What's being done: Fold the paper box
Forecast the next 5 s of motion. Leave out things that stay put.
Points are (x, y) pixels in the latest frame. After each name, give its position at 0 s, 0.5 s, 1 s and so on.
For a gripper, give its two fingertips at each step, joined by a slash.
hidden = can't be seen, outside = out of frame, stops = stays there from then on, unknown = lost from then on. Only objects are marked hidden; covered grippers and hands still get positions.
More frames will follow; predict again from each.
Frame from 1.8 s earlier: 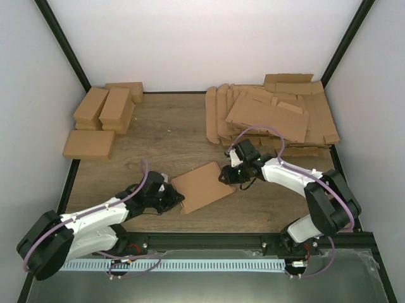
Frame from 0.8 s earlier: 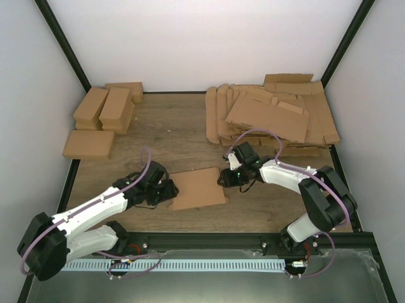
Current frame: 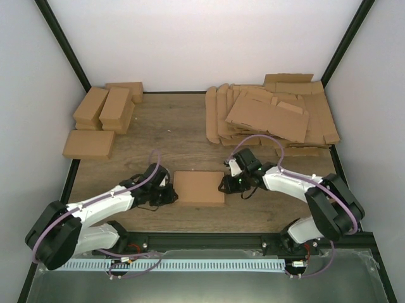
brown cardboard box: (199, 188) (201, 188) (202, 187) (200, 183) (198, 178) (206, 157) (213, 157) (211, 157) (209, 160) (208, 166) (203, 173)
robot's left gripper: (174, 197)/(177, 197) (165, 185)/(180, 184) (173, 201)/(185, 199) (178, 203)/(187, 201) (187, 199)/(190, 198) (175, 195)/(176, 194) (197, 164)/(200, 163) (203, 177)/(207, 175) (214, 183)/(218, 182) (221, 189)/(225, 188) (216, 195)/(221, 193)
robot's right gripper: (218, 189)/(224, 188) (212, 168)/(224, 165) (204, 171)/(212, 167) (206, 170)/(210, 168) (209, 164)/(211, 163) (215, 163)/(215, 163) (214, 161)/(215, 161) (211, 157)/(214, 156) (205, 163)/(208, 163) (203, 166)/(206, 164) (194, 172)/(196, 169)

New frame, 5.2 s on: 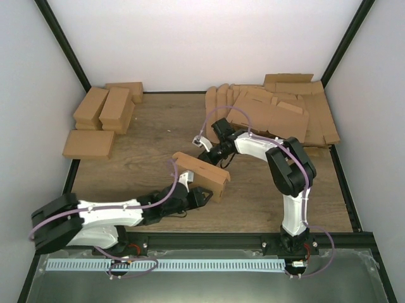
robot's left gripper: (205, 195)/(213, 193) (158, 162)/(170, 160) (166, 153)/(176, 156) (172, 151)/(180, 157) (177, 154)/(179, 155) (174, 160)/(174, 160) stops
robot's right gripper: (193, 169)/(196, 165) (193, 166)/(196, 163) (193, 165)/(196, 162) (193, 166)/(196, 163) (193, 167)/(196, 164) (202, 156)/(208, 153) (225, 147)/(235, 145) (229, 168)/(236, 166) (229, 172)/(229, 171) (228, 169)/(229, 169) (227, 164)/(228, 164)

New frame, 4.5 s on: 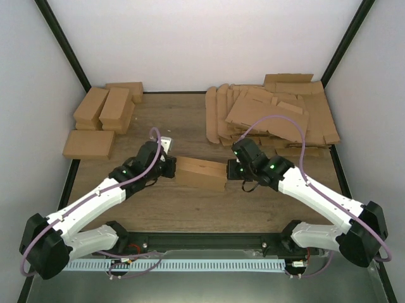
robot's left gripper: (175, 159)/(176, 159) (175, 160)/(175, 160) (174, 162)/(175, 162) (175, 162)/(175, 162) (174, 163)/(175, 163) (175, 166)/(175, 166) (170, 172)/(185, 172) (159, 170)/(176, 161) (168, 170)/(179, 160) (171, 169)/(178, 160) (174, 167)/(176, 163)

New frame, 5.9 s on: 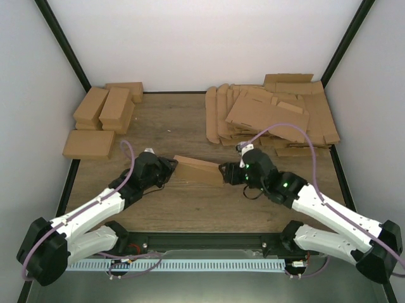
robot's left gripper: (174, 166)/(177, 162) (174, 166)/(177, 162) (175, 166)/(177, 162) (175, 166)/(177, 162) (175, 166)/(177, 162) (175, 166)/(177, 162) (175, 165)/(177, 162) (172, 166)/(174, 163) (161, 157)/(171, 150) (179, 169)/(179, 169) (188, 198)/(188, 198)
robot's right gripper: (220, 166)/(233, 165) (222, 164)/(229, 165) (222, 168)/(226, 169) (225, 187)/(232, 189) (222, 159)/(222, 159) (219, 165)/(220, 165) (219, 170)/(219, 170) (221, 159)/(221, 159) (217, 158)/(218, 158) (207, 142)/(207, 142) (202, 148)/(203, 147)

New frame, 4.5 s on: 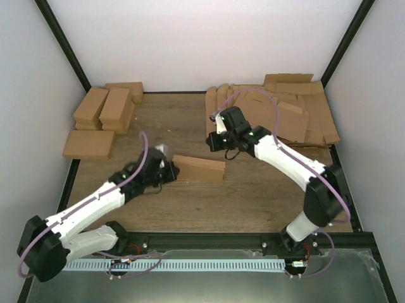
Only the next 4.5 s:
brown cardboard box: (199, 169) (200, 170) (209, 175) (211, 177) (197, 176) (173, 173) (153, 172) stops
robot's left gripper: (179, 170)/(179, 170) (188, 198)/(188, 198) (183, 182)/(183, 182) (163, 181)/(163, 181) (155, 178)/(155, 178) (165, 176)/(165, 176) (149, 160)/(172, 160) (110, 154)/(135, 150) (111, 147)/(134, 144) (112, 141)/(135, 140)
robot's right gripper: (206, 142)/(207, 142) (202, 148)/(203, 148) (189, 182)/(190, 182) (229, 180)/(230, 180) (207, 178)/(208, 178) (231, 158)/(232, 158) (244, 156)/(269, 155) (262, 152)/(287, 149) (260, 144)/(283, 140) (262, 142)/(285, 139)

